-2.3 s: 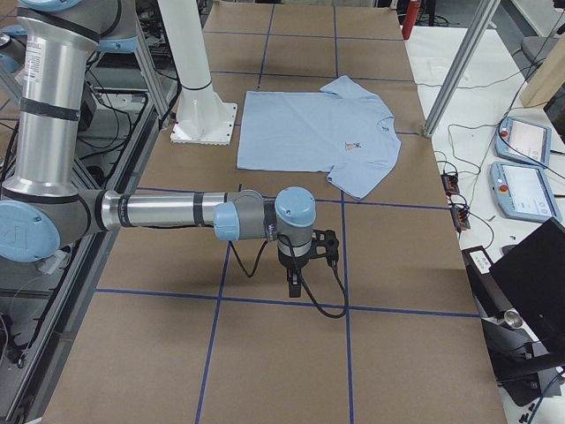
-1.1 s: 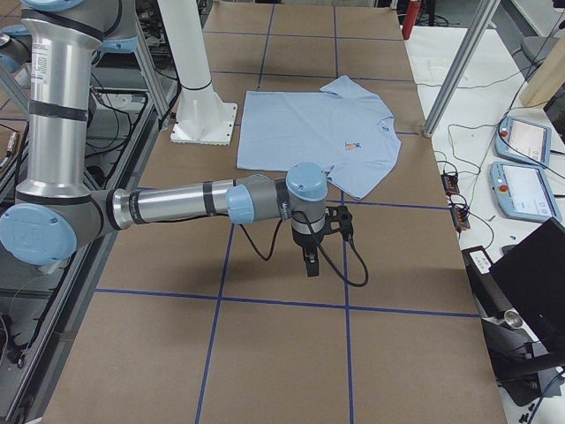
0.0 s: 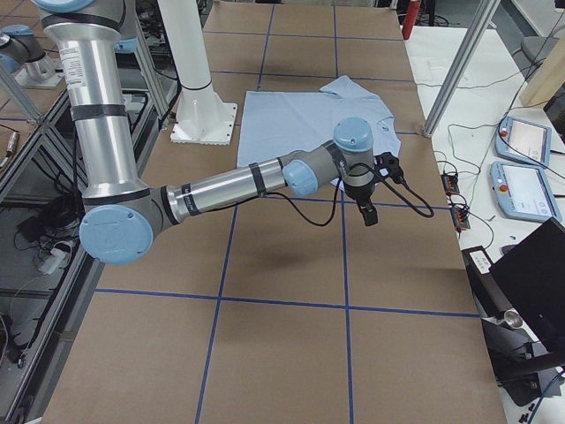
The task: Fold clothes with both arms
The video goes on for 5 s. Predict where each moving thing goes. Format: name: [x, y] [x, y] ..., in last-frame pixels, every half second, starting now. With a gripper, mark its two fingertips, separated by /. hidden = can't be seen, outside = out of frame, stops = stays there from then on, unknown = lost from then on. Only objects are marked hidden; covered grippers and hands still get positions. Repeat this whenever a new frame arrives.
robot's left gripper: outside outside outside outside outside outside outside outside outside outside outside/[340, 2]
robot's right gripper: [355, 201]/[368, 226] [372, 177]/[380, 200] [366, 171]/[370, 188] [361, 179]/[363, 194] [360, 189]/[362, 202] [361, 194]/[362, 197] [364, 179]/[364, 179] [359, 146]/[359, 146] [349, 133]/[349, 134] [350, 125]/[350, 135] [368, 119]/[371, 134]

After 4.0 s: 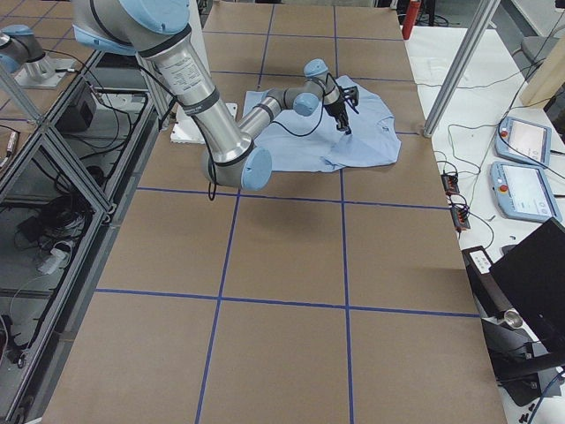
robot's left gripper: outside outside outside/[340, 3] [352, 32]/[351, 36] [352, 64]/[352, 68] [349, 72]/[349, 76] [345, 78]/[344, 82] [343, 80]/[343, 83] [347, 82]/[347, 82] [346, 94]/[346, 94] [348, 101]/[349, 101]
robot's right gripper: [349, 133]/[349, 134] [351, 125]/[351, 135] [369, 119]/[372, 135] [387, 134]/[396, 154] [389, 142]/[399, 165] [389, 144]/[399, 167] [388, 147]/[399, 169] [388, 148]/[398, 171] [387, 150]/[397, 172] stops

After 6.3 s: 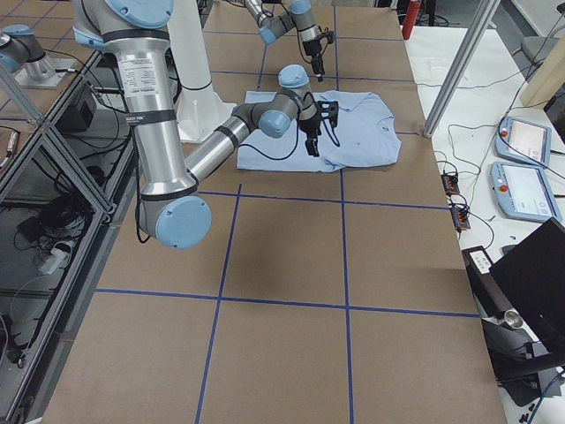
robot's left gripper: [324, 77]/[322, 83] [291, 74]/[290, 79] [260, 88]/[261, 93] [250, 91]/[251, 96] [250, 91]/[251, 96] [248, 92]/[249, 97] [248, 94]/[248, 96] [248, 95]/[248, 95] [250, 93]/[250, 93] [253, 91]/[253, 91] [254, 91]/[254, 91]
robot's right gripper: [321, 137]/[320, 157] [278, 134]/[271, 152] [265, 132]/[257, 151] [264, 131]/[256, 150] [263, 131]/[256, 150] [263, 131]/[255, 150] [263, 131]/[255, 150] [261, 134]/[253, 152] [253, 147]/[246, 160] [244, 159]/[238, 170] [241, 161]/[236, 170]

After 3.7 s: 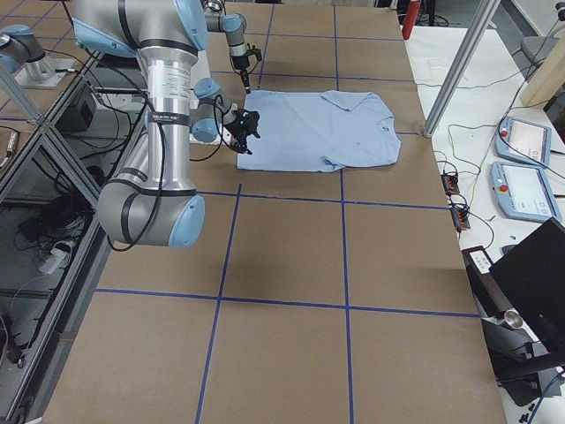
light blue t-shirt: [317, 131] [317, 131] [318, 131] [318, 131] [318, 131] [318, 131] [317, 126] [316, 121] [324, 123] [332, 125] [337, 125]
robot's left gripper: [248, 94]/[248, 94] [251, 92]/[251, 92] [253, 91]/[254, 91] [254, 90]/[254, 90] [254, 90]/[254, 90] [254, 90]/[254, 90] [249, 73]/[249, 73] [257, 50]/[257, 50] [298, 49]/[298, 49] [328, 59]/[328, 59] [351, 77]/[351, 77]
robot's right gripper: [258, 138]/[250, 154] [248, 154]/[241, 167] [242, 160]/[237, 171] [241, 162]/[236, 171] [241, 163]/[238, 168] [241, 165]/[241, 165] [240, 138]/[240, 139] [256, 112]/[255, 112] [296, 105]/[296, 106] [339, 119]/[339, 120] [365, 138]/[364, 138]

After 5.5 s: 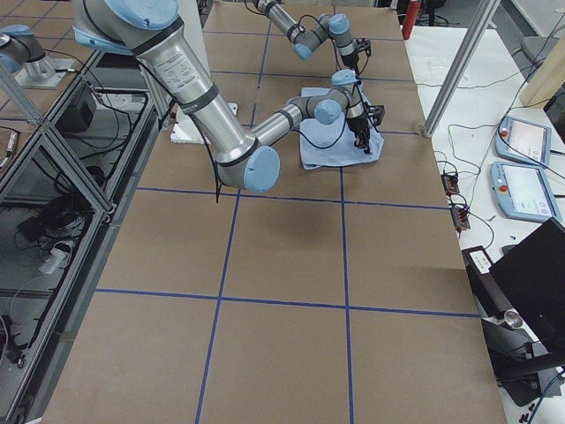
light blue t-shirt: [340, 128] [340, 128] [340, 128] [340, 128] [340, 128] [340, 128] [340, 128] [345, 118] [350, 108] [355, 104] [358, 104]
robot's left gripper: [358, 84]/[358, 85] [360, 86]/[360, 86] [356, 77]/[354, 84] [332, 71]/[328, 80] [313, 84]/[310, 91] [308, 90]/[307, 94] [307, 92]/[306, 94] [312, 88]/[312, 88] [345, 70]/[345, 70] [378, 67]/[378, 67] [383, 62]/[382, 66]
robot's right gripper: [367, 153]/[367, 153] [367, 155]/[367, 156] [369, 144]/[366, 156] [368, 138]/[366, 153] [368, 138]/[366, 153] [368, 138]/[366, 153] [368, 139]/[366, 154] [368, 139]/[366, 154] [368, 139]/[366, 154] [368, 136]/[366, 151] [366, 129]/[363, 144]

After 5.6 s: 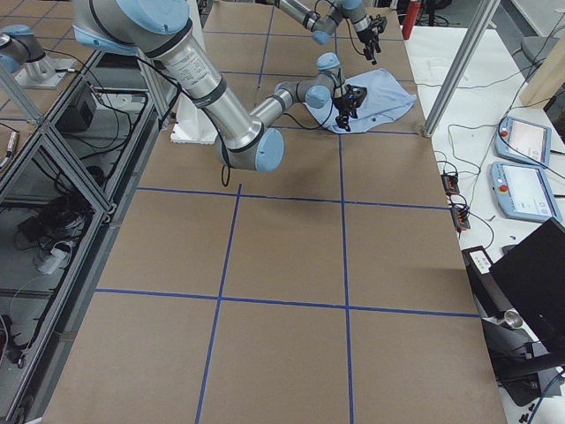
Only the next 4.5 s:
light blue t-shirt: [363, 102] [364, 102] [365, 102] [363, 104] [347, 112] [331, 120] [318, 126] [315, 127] stops
robot's right gripper: [354, 119]/[347, 131] [340, 125]/[334, 132] [336, 127]/[332, 133] [332, 132]/[332, 132] [328, 131]/[328, 131] [289, 131]/[288, 131] [264, 134]/[263, 135] [261, 128]/[257, 139] [257, 128]/[257, 140] [256, 129]/[257, 138]

